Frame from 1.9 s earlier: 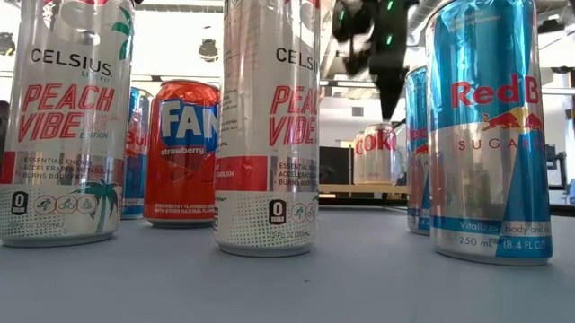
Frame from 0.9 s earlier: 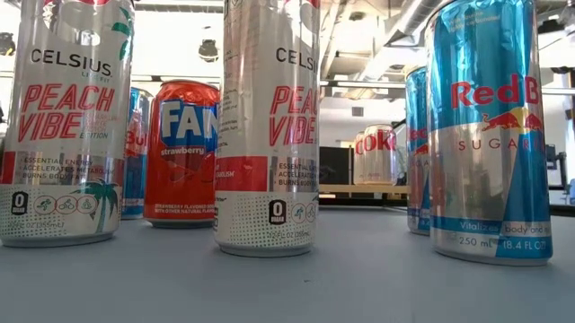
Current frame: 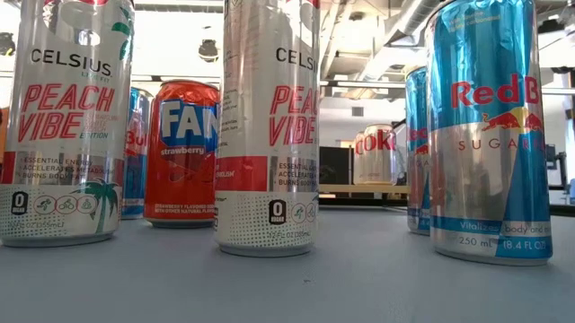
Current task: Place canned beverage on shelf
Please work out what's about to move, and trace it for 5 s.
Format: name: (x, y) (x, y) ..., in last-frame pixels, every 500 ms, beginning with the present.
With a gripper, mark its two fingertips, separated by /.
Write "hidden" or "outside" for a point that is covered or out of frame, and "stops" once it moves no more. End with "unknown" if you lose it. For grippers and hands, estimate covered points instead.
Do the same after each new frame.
robot's right gripper: outside outside/(449, 8) outside outside outside outside outside outside outside outside outside

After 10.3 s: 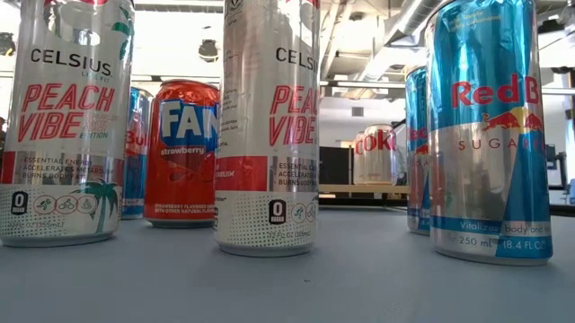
robot's left gripper: outside outside outside outside outside outside outside outside outside outside (230, 13)/outside

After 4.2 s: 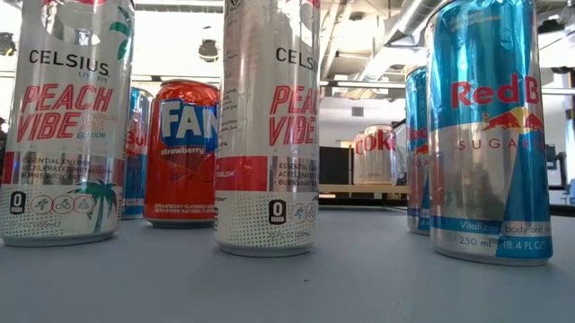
silver Diet Coke can: hidden hidden hidden (315, 101) (348, 134) (357, 143) (352, 149) stops
robot's left gripper: outside outside (257, 37)/(269, 14) (312, 87)/(328, 72) (343, 113)/(360, 103) (350, 120)/(364, 112) (345, 129)/(359, 123) (348, 129)/(361, 122) (344, 131)/(356, 125) (338, 125)/(348, 117) (326, 116)/(335, 108)

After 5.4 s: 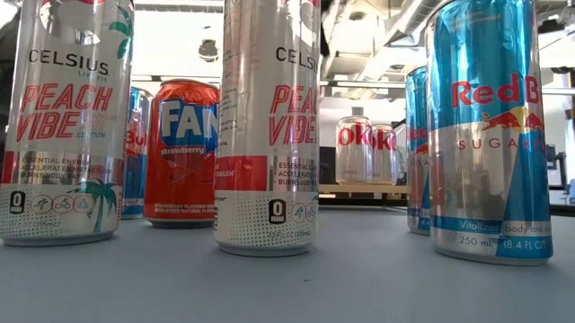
robot's left gripper: (309, 56)/(319, 40) outside outside outside stops
robot's right gripper: outside outside/(359, 10) (314, 86)/(316, 87) (315, 119)/(315, 119) (337, 129)/(337, 129) (339, 130)/(339, 130) (341, 132)/(341, 132) (335, 124)/(335, 124) (342, 34)/(342, 34) (353, 62)/(353, 62) (334, 105)/(334, 105)

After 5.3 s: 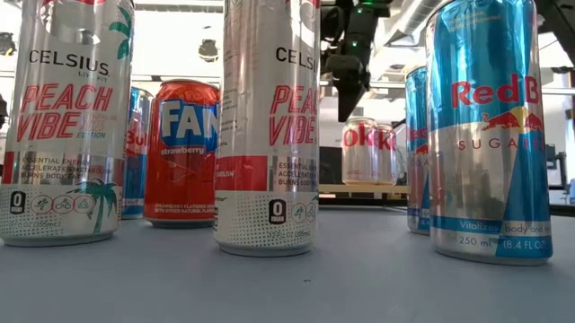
silver Diet Coke can: (360, 151) (380, 151) (380, 151) (381, 151) (386, 151) stops
robot's right gripper: (343, 120)/(343, 120) (361, 120)/(361, 120) (366, 105)/(366, 105) (365, 117)/(365, 117) (382, 123)/(382, 123) (376, 102)/(376, 102) (414, 111)/(414, 111) (416, 139)/(416, 139) (397, 144)/(397, 144) (395, 143)/(395, 143) (401, 130)/(401, 130)

